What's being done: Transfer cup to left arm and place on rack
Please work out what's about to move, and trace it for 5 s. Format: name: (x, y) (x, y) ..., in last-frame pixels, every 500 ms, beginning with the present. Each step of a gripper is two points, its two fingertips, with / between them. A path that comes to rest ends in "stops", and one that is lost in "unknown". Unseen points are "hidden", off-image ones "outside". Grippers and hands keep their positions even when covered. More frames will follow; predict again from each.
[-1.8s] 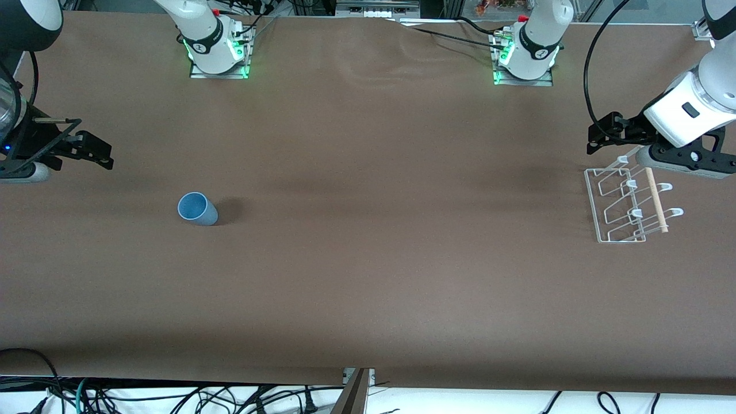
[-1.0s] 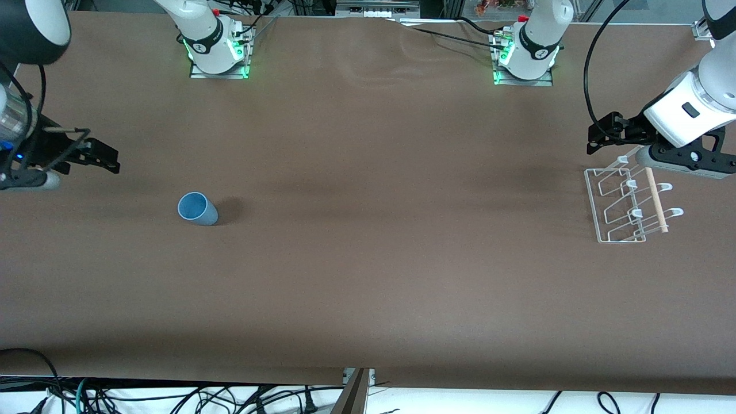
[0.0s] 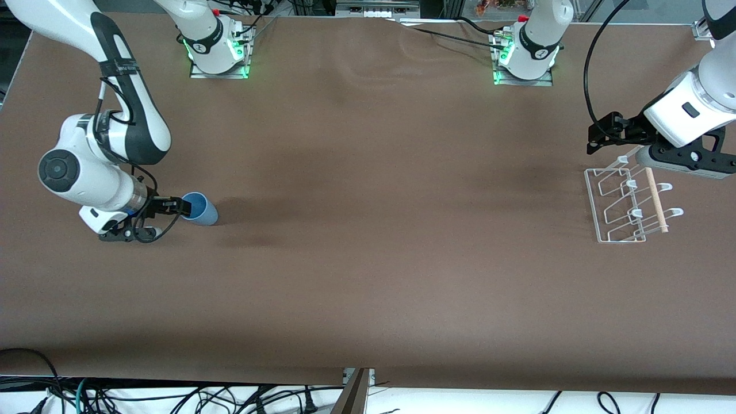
blue cup: (198, 208) (198, 209) (199, 210) (205, 217) (260, 223) (321, 223) (390, 205) (436, 189) (439, 188) (442, 186) (445, 184)
robot's left gripper: (589, 150)/(635, 159) (587, 150)/(633, 158) (587, 149)/(632, 158) (586, 149)/(632, 158) (587, 149)/(632, 158) (578, 145)/(622, 155) (542, 162)/(576, 183) (495, 174)/(517, 210) (449, 166)/(463, 208) (436, 173)/(446, 210) (437, 175)/(446, 210)
robot's right gripper: (154, 214)/(186, 213) (162, 211)/(193, 210) (175, 213)/(193, 212) (182, 219)/(184, 219) (228, 226)/(229, 226) (311, 224)/(313, 224) (375, 206)/(377, 206) (422, 188)/(423, 188) (429, 183)/(431, 183) stops

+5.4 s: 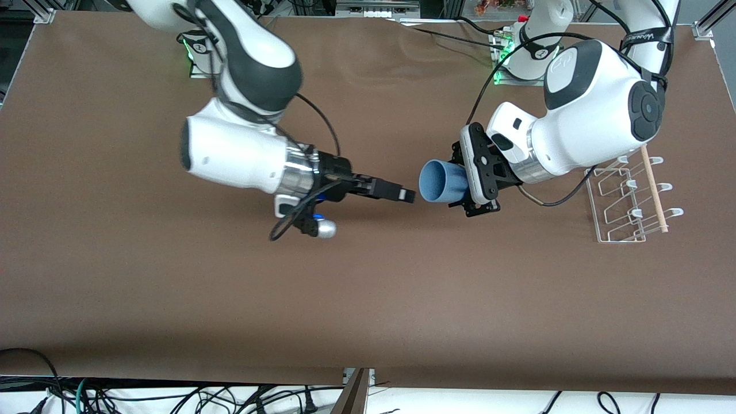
blue cup: (449, 182) hidden hidden hidden (644, 161) (649, 167) (648, 170) (631, 181) hidden hidden (615, 191)
robot's left gripper: (444, 169)/(451, 203) (497, 163)/(506, 194) (570, 162)/(583, 190) (624, 137)/(646, 162) (634, 152)/(654, 173) (646, 159)/(664, 180) (644, 160)/(661, 181) (641, 159)/(660, 185) (641, 162)/(666, 186) (602, 162)/(640, 176) (571, 180)/(612, 184)
robot's right gripper: (390, 193)/(411, 197) (275, 208)/(301, 210) (180, 218)/(214, 223) (110, 189)/(152, 198) (103, 174)/(145, 181) (76, 169)/(122, 175) (66, 167)/(116, 167) stops

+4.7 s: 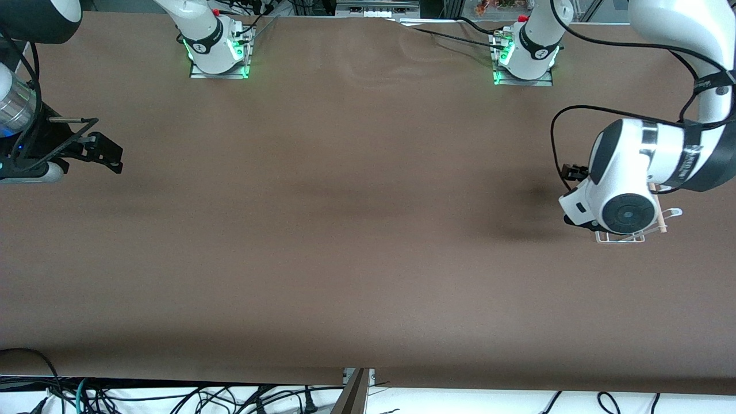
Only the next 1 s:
robot's left gripper: (576, 167)/(616, 174) (591, 186)/(633, 189) (587, 174)/(629, 178)

